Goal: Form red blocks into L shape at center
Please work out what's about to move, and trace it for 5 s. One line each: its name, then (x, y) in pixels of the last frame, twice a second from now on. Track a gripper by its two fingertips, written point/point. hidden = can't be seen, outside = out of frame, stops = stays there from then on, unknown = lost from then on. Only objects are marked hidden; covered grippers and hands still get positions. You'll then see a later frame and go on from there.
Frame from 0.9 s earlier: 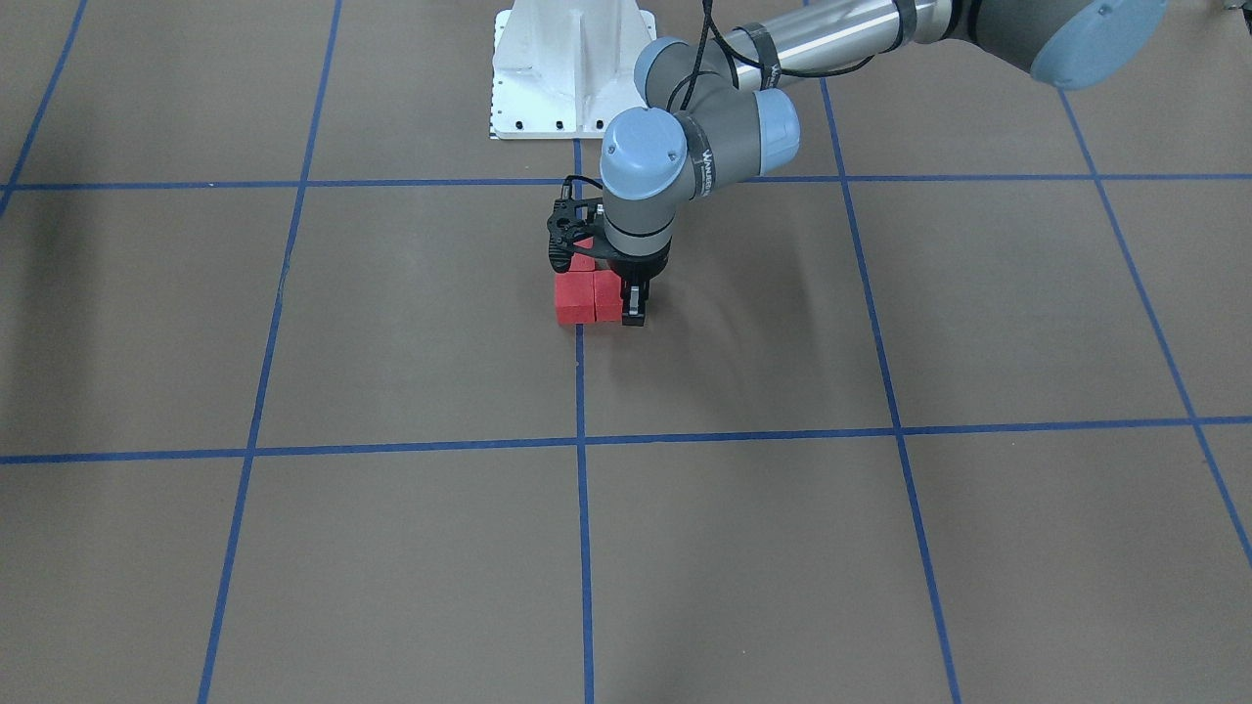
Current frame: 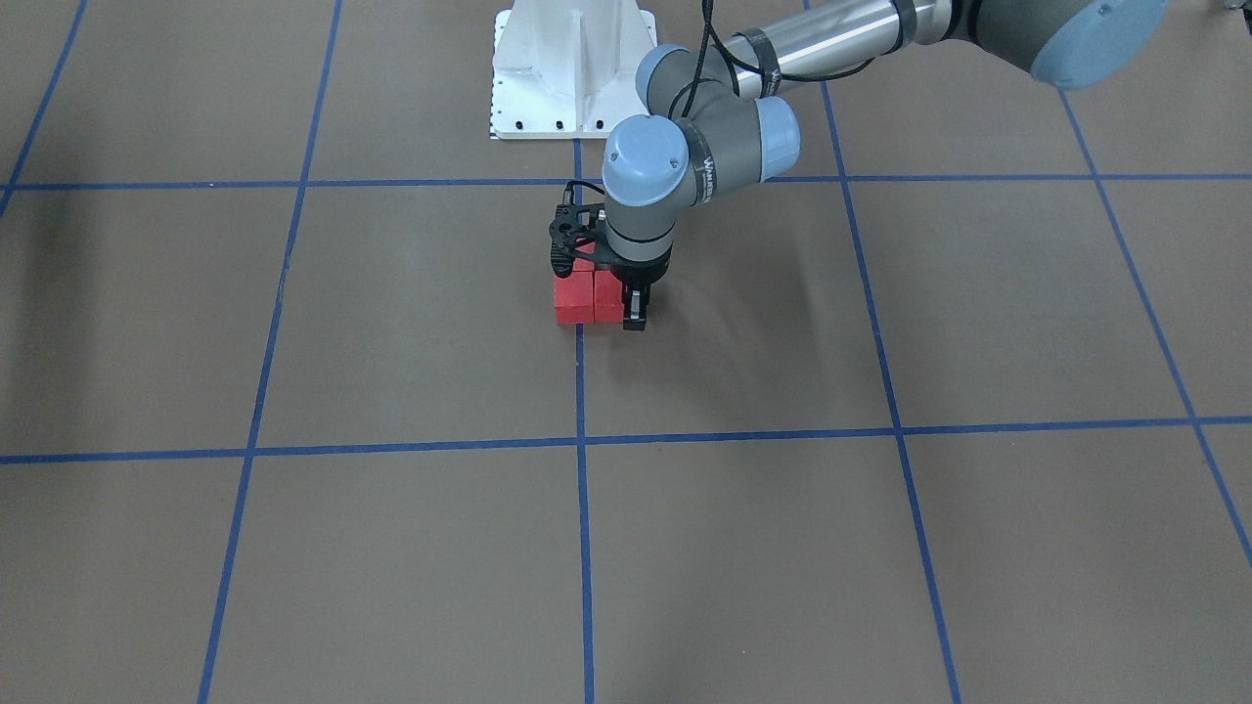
robot's left gripper: (630, 323)/(634, 290) (631, 330)/(635, 279) (626, 325)/(630, 268) (620, 295)/(623, 236) (706, 334)/(680, 272) (915, 339)/(840, 301) (1190, 300)/(1105, 285) outside outside stops

